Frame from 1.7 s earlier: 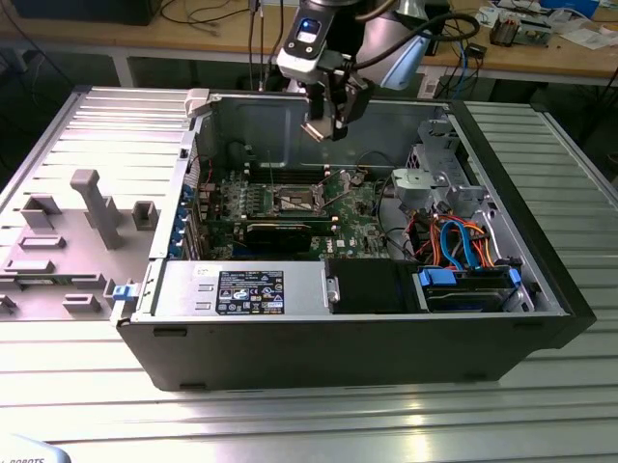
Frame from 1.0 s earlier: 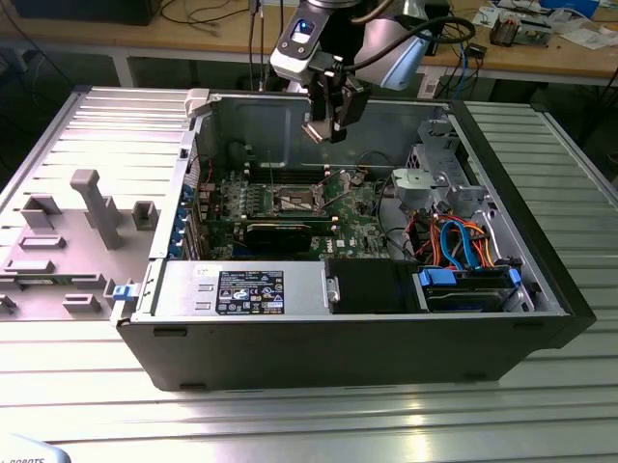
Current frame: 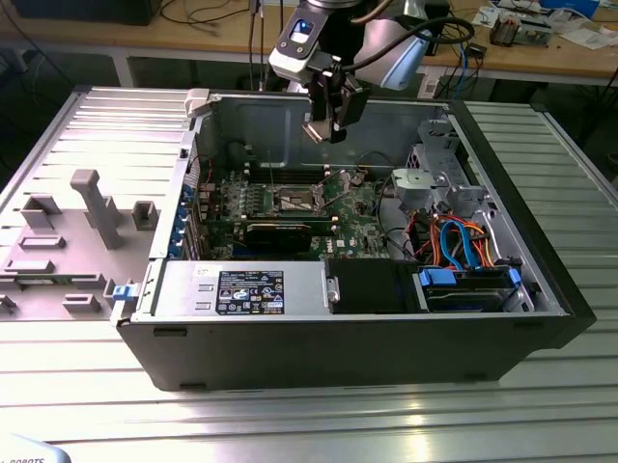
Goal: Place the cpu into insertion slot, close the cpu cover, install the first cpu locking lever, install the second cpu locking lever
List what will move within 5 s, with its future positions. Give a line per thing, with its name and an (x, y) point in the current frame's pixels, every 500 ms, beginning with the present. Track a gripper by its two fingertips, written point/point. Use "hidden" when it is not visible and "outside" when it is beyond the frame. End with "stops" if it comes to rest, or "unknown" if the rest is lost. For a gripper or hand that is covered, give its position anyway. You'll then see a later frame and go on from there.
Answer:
silver square CPU: (322, 128) (322, 129) (322, 130) (322, 130) (319, 132) (317, 135) (316, 139) (315, 145) (314, 150) stops
gripper: (336, 140)/(320, 123) (335, 140)/(321, 123) (334, 141)/(323, 123) (333, 142)/(325, 124) (332, 144)/(325, 125) (326, 145)/(320, 126) (323, 151)/(318, 133) (322, 159)/(318, 140) stops

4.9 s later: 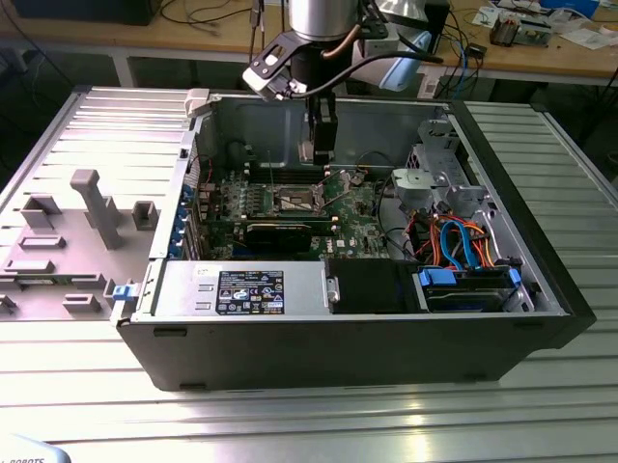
silver square CPU: (314, 151) (313, 153) (313, 154) (313, 154) (312, 155) (312, 156) (311, 157) (311, 157) (310, 158) (309, 159) (306, 163)
gripper: (321, 163)/(317, 144) (320, 164)/(317, 145) (320, 165)/(317, 146) (319, 166)/(316, 147) (318, 167)/(315, 148) (318, 168)/(315, 149) (317, 169)/(314, 150) (317, 169)/(314, 150) (317, 169)/(314, 150) (314, 170)/(312, 151) (310, 174)/(308, 155)

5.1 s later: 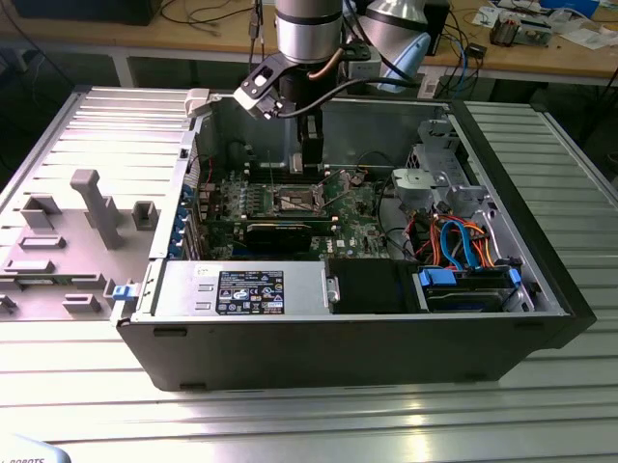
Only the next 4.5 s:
silver square CPU: (305, 164) (304, 166) (304, 167) (304, 167) (303, 171) (302, 175) (302, 179) (300, 182) (299, 186) (297, 189)
gripper: (310, 174)/(308, 156) (310, 177)/(307, 159) (310, 178)/(307, 159) (310, 178)/(307, 159) (309, 178)/(307, 160) (308, 183)/(306, 164) (307, 188)/(305, 169) (305, 195)/(303, 176) (305, 197)/(303, 178) (302, 200)/(300, 181)

